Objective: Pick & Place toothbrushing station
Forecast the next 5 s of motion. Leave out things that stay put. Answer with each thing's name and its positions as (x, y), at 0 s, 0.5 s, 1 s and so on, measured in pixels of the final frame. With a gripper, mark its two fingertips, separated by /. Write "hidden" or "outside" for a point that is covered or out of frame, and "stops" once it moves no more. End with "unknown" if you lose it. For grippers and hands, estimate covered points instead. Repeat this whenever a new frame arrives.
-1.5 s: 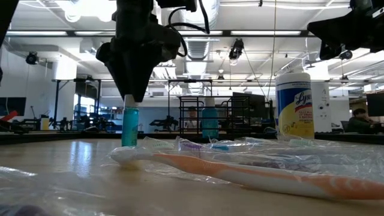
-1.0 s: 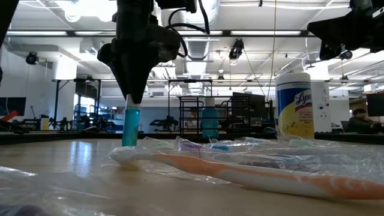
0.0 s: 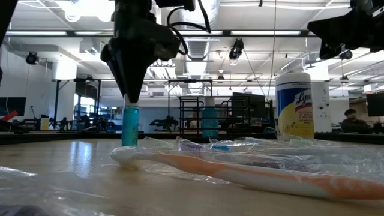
small blue mouthwash bottle: (131, 121) (128, 90) (126, 59) (123, 36) (121, 23) (119, 11) (163, 14) (194, 33) (208, 60) (220, 61) (221, 70)
robot's left gripper: (129, 101)/(133, 100) (129, 69)/(128, 66) (128, 26)/(126, 20) (106, 25)/(102, 19) (83, 44)/(78, 37) (106, 3)/outside outside (194, 19)/(194, 15) (202, 46)/(201, 44) (211, 47)/(210, 45) (214, 61)/(213, 61)
robot's right gripper: (308, 26)/(308, 26) (308, 23)/(308, 23) (311, 10)/(311, 10) (311, 9)/(311, 9) (311, 10)/(311, 10) (311, 11)/(311, 11) (311, 12)/(311, 12) stops

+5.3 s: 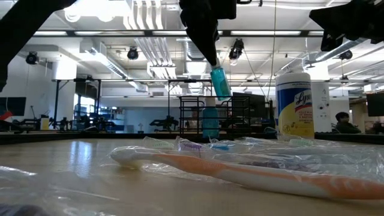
small blue mouthwash bottle: (220, 80) (216, 82) (214, 84) (214, 83) (213, 84) (211, 87) (208, 91) (210, 97) (213, 108) (218, 116) (223, 119)
small blue mouthwash bottle: (211, 119) (205, 119) (202, 119) (202, 119) (202, 119) (201, 119) (201, 119) (201, 119) (201, 119) (203, 119) (206, 119)
robot's left gripper: (213, 65)/(212, 64) (214, 72)/(212, 71) (207, 67)/(205, 67) (208, 68)/(205, 68) (210, 67)/(207, 67) (204, 73)/(200, 74) (203, 76)/(199, 77) (205, 79)/(201, 80) (207, 95)/(203, 95) (214, 96)/(204, 98) (213, 85)/(204, 86)

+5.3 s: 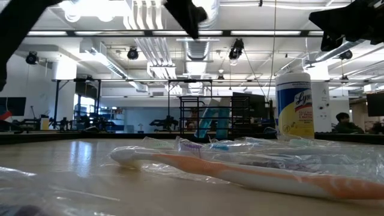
green toothbrush in plastic wrapper: (345, 149) (345, 149) (345, 149) (345, 149) (345, 149) (345, 149) (345, 149) (345, 149) (345, 149) (347, 149) (339, 120)
robot's left gripper: (192, 38)/(187, 33) outside (95, 28)/(95, 28) (92, 63)/(92, 63) (95, 60)/(94, 59) (95, 62)/(94, 61) (92, 62)/(91, 61) stops
robot's right gripper: (310, 16)/(310, 16) (310, 16)/(310, 16) (309, 14)/(309, 14) (308, 14)/(308, 14) (298, 45)/(298, 45) (308, 85)/(308, 85) (349, 103)/(348, 104) (311, 104)/(309, 111) (353, 144)/(347, 140) (360, 176)/(353, 170) (353, 162)/(353, 162)

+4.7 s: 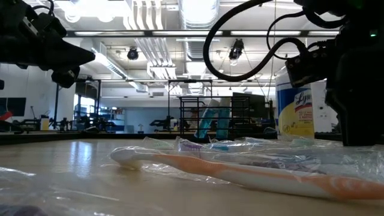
green toothbrush in plastic wrapper: (348, 149) (332, 100) (317, 51) (288, 25) (250, 37) (235, 52) (232, 71) (231, 87) (231, 96) stops
robot's left gripper: (91, 63)/(90, 62) (90, 62)/(89, 61) (90, 63)/(89, 61) (90, 64)/(89, 62) (91, 53)/(90, 52) (91, 54)/(90, 52) (90, 57)/(89, 56) stops
robot's right gripper: (357, 175)/(353, 171) (343, 127)/(342, 127) (310, 24)/(310, 24) (276, 2)/(276, 2) (249, 23)/(249, 23) (232, 40)/(232, 40) (233, 63)/(233, 63) (234, 81)/(234, 81) (228, 83)/(228, 83) (230, 84)/(230, 84) (231, 86)/(231, 86)

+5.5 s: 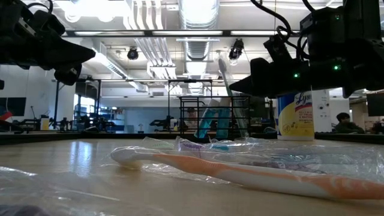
robot's right gripper: (230, 88)/(230, 88) (229, 85)/(232, 86) (235, 41)/(237, 46) (279, 19)/(279, 20) outside outside outside outside outside outside outside

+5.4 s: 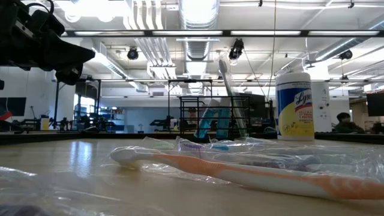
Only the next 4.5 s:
robot's left gripper: (90, 62)/(89, 61) (93, 55)/(91, 54) (97, 55)/(96, 54) (99, 55)/(98, 54) (110, 30)/(110, 30) (150, 18)/(150, 16) (166, 63)/(171, 50) (162, 125)/(166, 125) (162, 145)/(165, 147) (161, 151)/(160, 153)
robot's right gripper: outside outside outside (342, 6)/(341, 6) (331, 18)/(330, 18) (327, 22)/(327, 22) stops

